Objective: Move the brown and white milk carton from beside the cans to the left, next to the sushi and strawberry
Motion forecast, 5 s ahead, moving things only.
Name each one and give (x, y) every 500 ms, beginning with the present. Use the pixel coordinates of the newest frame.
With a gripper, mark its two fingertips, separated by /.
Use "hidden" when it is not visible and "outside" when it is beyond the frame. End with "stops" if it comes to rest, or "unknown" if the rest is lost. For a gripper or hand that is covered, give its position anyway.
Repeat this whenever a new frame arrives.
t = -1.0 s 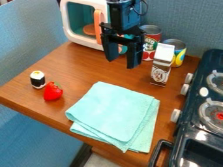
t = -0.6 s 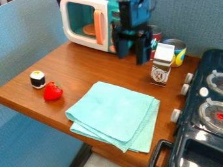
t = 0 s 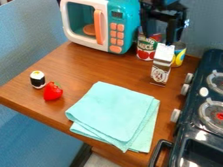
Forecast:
brown and white milk carton: (162, 65) (162, 65) (162, 65) (162, 65) (162, 65) (162, 65) (161, 64) (159, 63) (153, 62) (122, 55) (88, 36)
black robot gripper: (149, 37)/(170, 44) (157, 39)/(181, 48) (157, 40)/(183, 47) (152, 42)/(178, 49) (151, 44)/(177, 49) (152, 48)/(177, 53) (152, 52)/(175, 56) (149, 54)/(171, 58) (141, 52)/(164, 56) (108, 40)/(129, 47) (74, 22)/(92, 27)

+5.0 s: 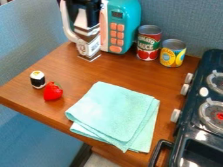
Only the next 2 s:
brown and white milk carton: (88, 36) (77, 44) (66, 52) (64, 56) (67, 58)
black robot gripper: (74, 22)/(92, 27) (64, 31)/(82, 36) (54, 40)/(71, 45) (51, 47)/(69, 51) (52, 51)/(72, 55)

